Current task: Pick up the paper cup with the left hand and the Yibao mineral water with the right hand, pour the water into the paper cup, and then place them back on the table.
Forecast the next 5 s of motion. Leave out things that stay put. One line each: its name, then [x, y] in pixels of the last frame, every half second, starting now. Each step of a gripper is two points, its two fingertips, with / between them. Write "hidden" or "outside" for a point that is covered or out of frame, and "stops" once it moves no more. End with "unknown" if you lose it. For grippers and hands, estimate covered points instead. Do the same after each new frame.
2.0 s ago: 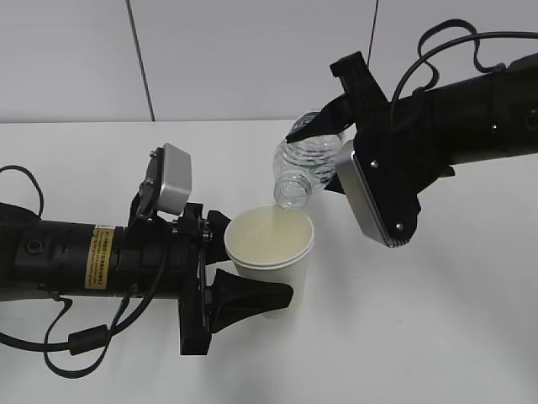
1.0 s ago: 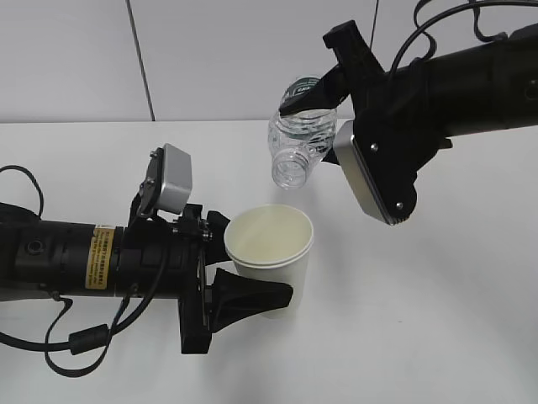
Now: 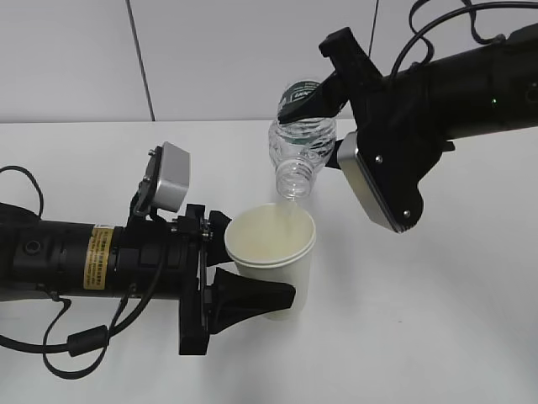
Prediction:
clear water bottle with green label: [303, 134] [300, 141] [299, 144] [299, 144] [298, 147] [299, 145] [297, 135] [291, 132] stops
robot's right gripper: [309, 149]/[289, 114] [307, 155]/[285, 121] [307, 158]/[284, 124] [307, 158]/[284, 124] [306, 162]/[284, 128] [307, 160]/[284, 128] [305, 146]/[282, 113] [296, 146]/[272, 114] [300, 143]/[276, 111] stops

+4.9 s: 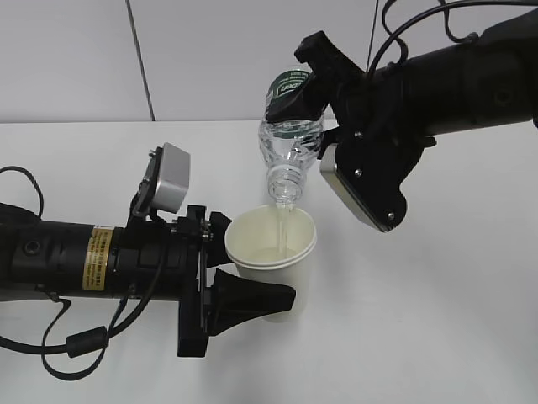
white paper cup: [272, 262] [272, 262] [272, 262] [272, 262] [272, 262] [272, 261] [272, 261] [270, 261] [271, 256] [270, 254] [268, 249]
robot's right gripper: [301, 141]/[277, 111] [302, 141]/[277, 111] [303, 139]/[278, 109] [304, 137]/[279, 108] [304, 136]/[279, 107] [304, 136]/[279, 107] [304, 136]/[279, 107] [302, 139]/[278, 108] [300, 141]/[278, 107] [299, 143]/[281, 104] [300, 141]/[287, 100]

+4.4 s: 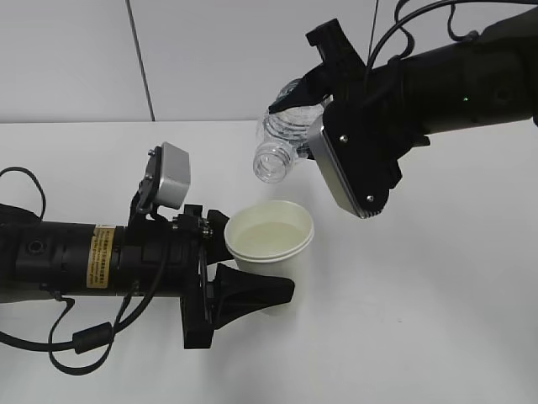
white paper cup: [271, 255] [269, 250] [267, 245] [265, 239] [260, 233] [254, 229] [211, 205] [171, 186] [157, 186] [156, 195] [158, 207]
clear water bottle with green label: [290, 128] [294, 123] [298, 118] [302, 113] [307, 112] [310, 109] [322, 98] [329, 93] [331, 93] [333, 96] [336, 95]
robot's left gripper: [280, 253]/[289, 284] [279, 253]/[288, 285] [277, 246]/[287, 277] [274, 236]/[286, 264] [266, 232]/[280, 259] [261, 228]/[276, 256] [216, 200]/[233, 221] [169, 180]/[187, 198] [160, 185]/[180, 201] [160, 194]/[181, 207] [162, 206]/[182, 219]
robot's right gripper: [299, 143]/[281, 105] [299, 143]/[284, 102] [297, 141]/[293, 98] [297, 128]/[314, 95] [292, 118]/[320, 104] [293, 116]/[322, 104] [306, 106]/[336, 95] [314, 100]/[345, 89] [315, 99]/[346, 88] [317, 101]/[348, 90] [319, 102]/[351, 92]

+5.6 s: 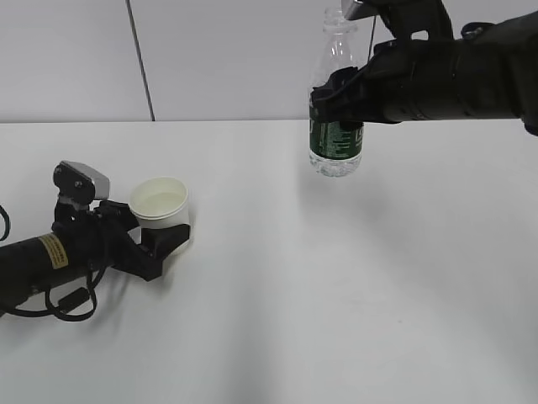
clear water bottle with green label: [337, 95] [337, 95] [337, 95] [337, 95] [337, 95] [337, 95] [337, 95] [337, 95] [339, 86] [348, 92] [359, 127]
robot's left gripper: [164, 214]/[186, 229] [167, 214]/[190, 231] [160, 211]/[182, 230] [155, 237]/[175, 257] [126, 234]/[148, 252] [91, 218]/[116, 236] [41, 197]/[73, 209] [56, 196]/[87, 200] [36, 158]/[68, 162] [27, 135]/[61, 139] [26, 131]/[59, 135]
robot's right gripper: [320, 102]/[351, 91] [320, 102]/[351, 91] [320, 102]/[351, 92] [320, 102]/[351, 92] [320, 101]/[352, 91] [320, 101]/[352, 91] [320, 101]/[352, 91] [320, 101]/[352, 91] [321, 99]/[353, 89] [326, 84]/[359, 75] [347, 129]/[380, 120]

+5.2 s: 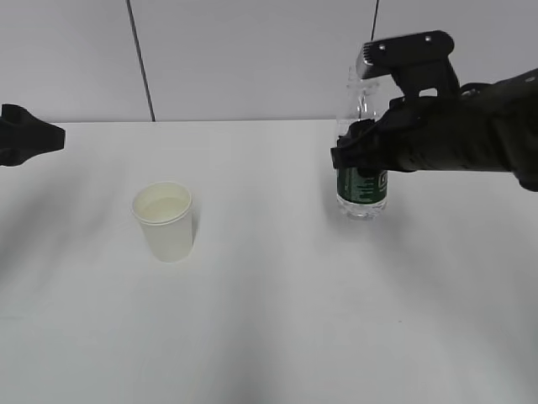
clear water bottle with green label: [362, 147] [360, 180] [356, 178] [348, 155] [339, 146] [328, 161] [320, 176] [314, 183] [311, 190] stops
robot's right gripper: [342, 152]/[374, 143] [338, 187]/[367, 176] [339, 188]/[367, 176] [333, 168]/[362, 157] [321, 148]/[351, 139] [309, 167]/[336, 158] [305, 175]/[332, 166] [290, 184]/[327, 171] [296, 196]/[334, 182] [309, 191]/[349, 176] [319, 167]/[361, 153]

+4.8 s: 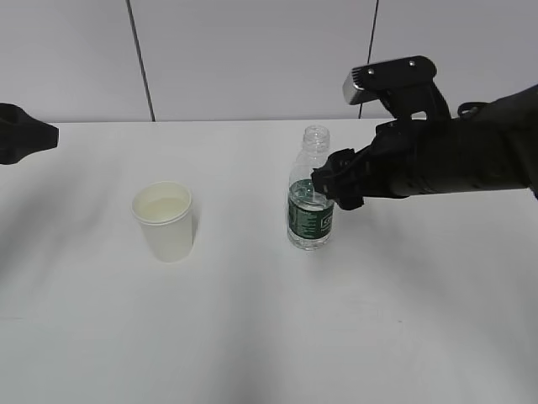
robot's left gripper: [18, 129]/[53, 133] [25, 130]/[58, 135] [27, 131]/[59, 135] [28, 125]/[60, 130] [27, 121]/[58, 128] [26, 91]/[55, 112] outside/[23, 62] outside/[4, 105] outside/[4, 103] outside outside
robot's right gripper: [318, 181]/[359, 166] [310, 151]/[352, 137] [308, 125]/[351, 118] [377, 96]/[413, 99] [433, 87]/[469, 90] [433, 87]/[469, 90] [428, 91]/[462, 92] [424, 94]/[457, 94] [423, 96]/[455, 94] [434, 79]/[468, 73] [442, 65]/[479, 57]

